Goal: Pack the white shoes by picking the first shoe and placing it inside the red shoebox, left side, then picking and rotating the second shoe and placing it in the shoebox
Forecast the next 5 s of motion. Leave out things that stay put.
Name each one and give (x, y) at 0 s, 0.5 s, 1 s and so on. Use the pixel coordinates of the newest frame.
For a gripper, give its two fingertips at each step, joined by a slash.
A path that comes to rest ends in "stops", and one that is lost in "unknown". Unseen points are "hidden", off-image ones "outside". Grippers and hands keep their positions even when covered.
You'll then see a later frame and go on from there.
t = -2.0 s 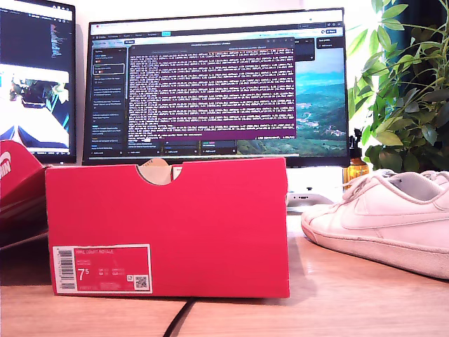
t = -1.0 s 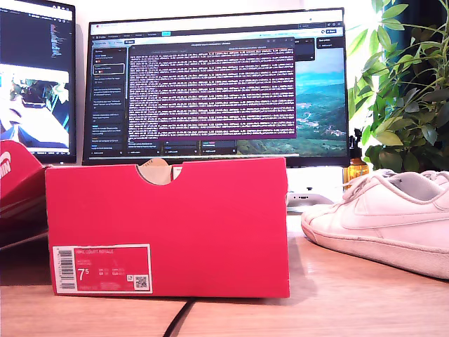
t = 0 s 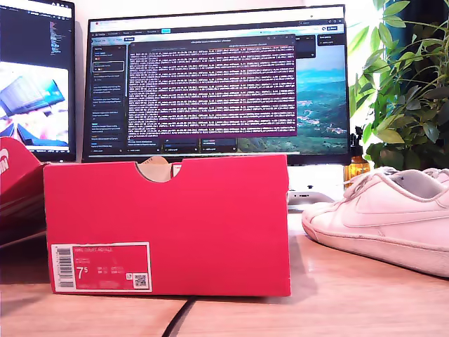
white sneaker: (391, 222) (391, 222) (391, 222) (391, 222) (391, 222) (391, 222) (386, 223) (387, 220) (371, 173) (339, 130) (253, 100)
right gripper: outside outside outside (395, 105)/(403, 105) (397, 169)/(429, 177) (405, 212)/(438, 198) (403, 235)/(431, 208) (391, 237)/(409, 217) (350, 171)/(369, 163) (301, 113)/(320, 115) (226, 79)/(236, 84)

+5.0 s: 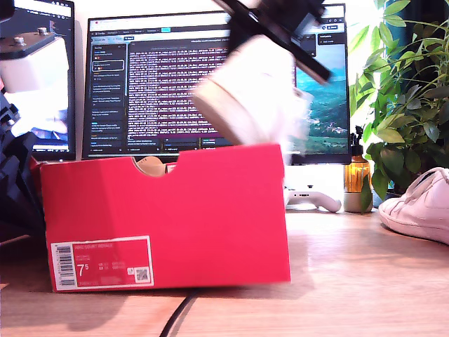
white sneaker: (253, 100) (232, 89) (198, 102) (178, 159) (167, 185) (158, 205) (156, 209) stops
right gripper: (226, 79)/(236, 84) (203, 72)/(214, 77) (174, 83)/(185, 88) (158, 144)/(168, 149) (150, 160)/(162, 168) (141, 163)/(157, 179) (148, 145)/(165, 162) (177, 80)/(199, 96) (259, 64)/(281, 72) (315, 65)/(346, 60) (368, 65)/(406, 61)

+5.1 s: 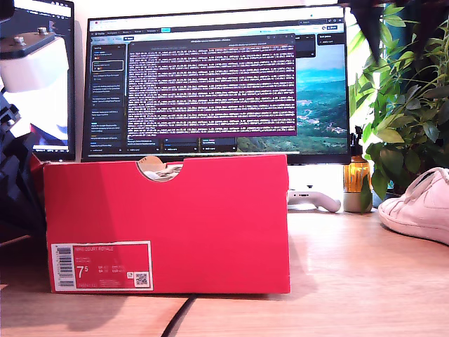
white sneaker: (425, 206) (425, 206) (425, 206) (425, 206) (425, 206) (424, 207) (419, 199) (406, 149) (386, 59) (363, 15) (297, 22)
right gripper: (377, 65)/(417, 62) (436, 94)/(448, 84) outside outside outside outside outside outside outside outside outside

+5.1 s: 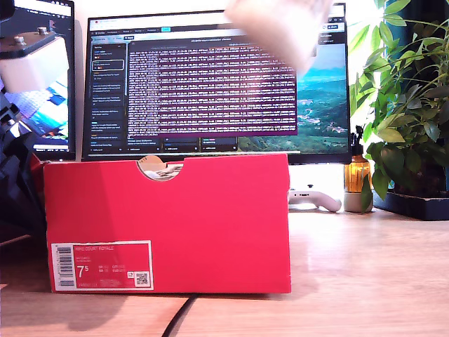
white sneaker: (282, 25) (254, 77) (232, 122) (235, 143) (235, 181) hidden hidden hidden hidden hidden hidden
left gripper: (45, 237)/(48, 230) (45, 237)/(48, 230) (45, 237)/(48, 230) (45, 237)/(48, 230) (45, 237)/(48, 230) (45, 237)/(48, 230) (45, 237)/(48, 230) (48, 238)/(51, 232) (31, 247)/(34, 241) (15, 211)/(20, 206) (19, 152)/(23, 146)
right gripper: outside outside (264, 114)/(270, 110) (265, 134)/(271, 130) (260, 169)/(267, 166) (256, 167)/(263, 165) (251, 164)/(258, 164) (259, 148)/(264, 148) (264, 134)/(268, 134) (274, 121)/(278, 121) (299, 90)/(304, 90)

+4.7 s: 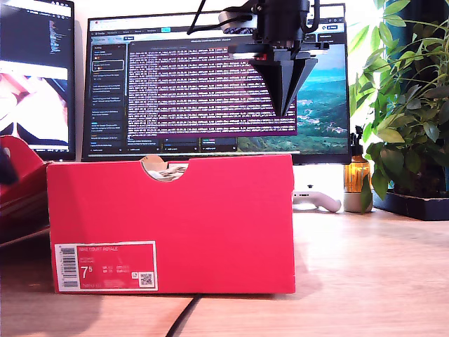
left gripper: (13, 184)/(18, 178) (23, 130)/(27, 125) (34, 96)/(38, 91) (44, 94)/(48, 88) (46, 95)/(49, 89) (50, 97)/(53, 91) (23, 88)/(25, 82) outside outside outside outside
right gripper: (279, 117)/(283, 117) (313, 73)/(317, 73) (338, 44)/(343, 44) (364, 21)/(369, 21) (367, 37)/(373, 36) (386, 58)/(392, 57) outside outside outside outside outside

